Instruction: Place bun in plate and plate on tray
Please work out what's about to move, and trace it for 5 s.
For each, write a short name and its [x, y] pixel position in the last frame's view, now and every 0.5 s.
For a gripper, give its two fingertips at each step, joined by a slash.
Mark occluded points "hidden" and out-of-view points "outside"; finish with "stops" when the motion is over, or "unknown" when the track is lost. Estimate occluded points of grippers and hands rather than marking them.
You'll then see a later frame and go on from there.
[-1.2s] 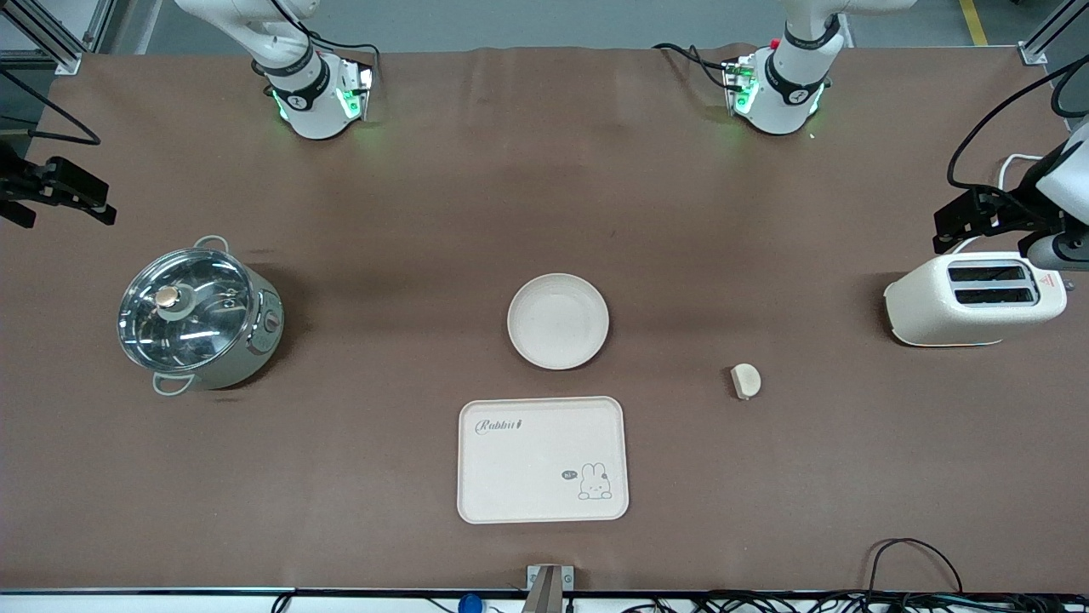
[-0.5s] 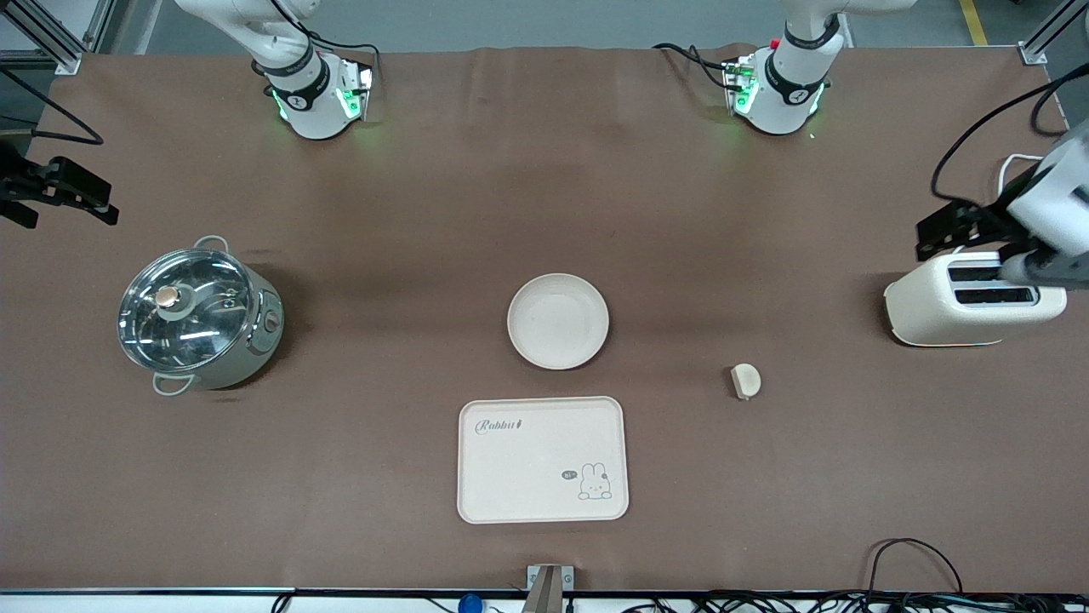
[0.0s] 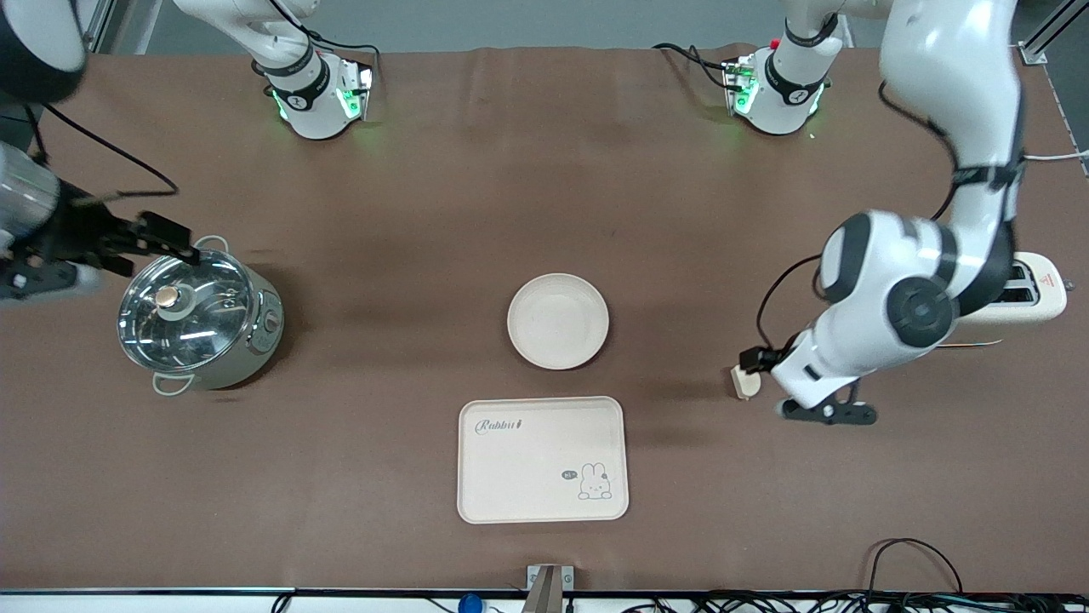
small white bun: [745, 380] [745, 380] [743, 379] [712, 375] [610, 343] [580, 334] [579, 336] [580, 339] [585, 344] [584, 397] [570, 437]
round cream plate: [558, 320] [558, 320] [558, 320] [558, 320] [558, 320] [558, 320] [558, 321] [561, 325] [565, 328] [563, 378] [551, 418]
robot's left gripper: [749, 371]/[802, 375] [734, 391]/[780, 393] [728, 386]/[757, 386] [700, 377]/[706, 377] [584, 333]/[596, 329] [579, 351]/[619, 339] [666, 367]/[718, 366] [824, 339]/[888, 337] [864, 255]/[935, 252] [875, 247]/[950, 248] [870, 246]/[945, 249]
robot's right gripper: [137, 271]/[198, 261] [228, 315]/[279, 304] [304, 332]/[347, 324] [380, 331]/[422, 326] [459, 331]/[498, 330] [499, 314]/[534, 313] [506, 320]/[517, 320] [515, 319]/[517, 319] [514, 326]/[516, 326] [515, 369]/[517, 369] [503, 415]/[505, 416]

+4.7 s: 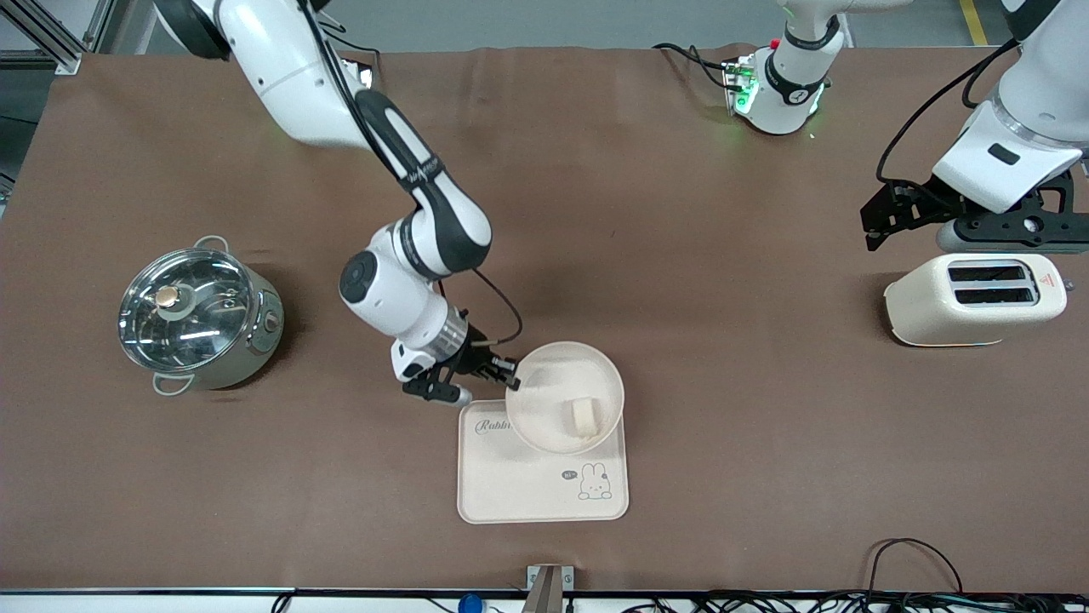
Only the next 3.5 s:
small white bun: [585, 415] [561, 448] [545, 473] stops
round cream plate: [565, 397] [543, 429] [528, 454] stops
robot's left gripper: [872, 245]/[948, 247] [867, 249]/[940, 253] [911, 246]/[986, 248] [920, 245]/[994, 245] stops
robot's right gripper: [514, 387]/[516, 387] [492, 428]/[493, 429] [486, 433]/[488, 434] [492, 434]/[493, 435] [481, 437]/[498, 444] [440, 415]/[474, 427] [301, 365]/[342, 369] [133, 299]/[190, 298]

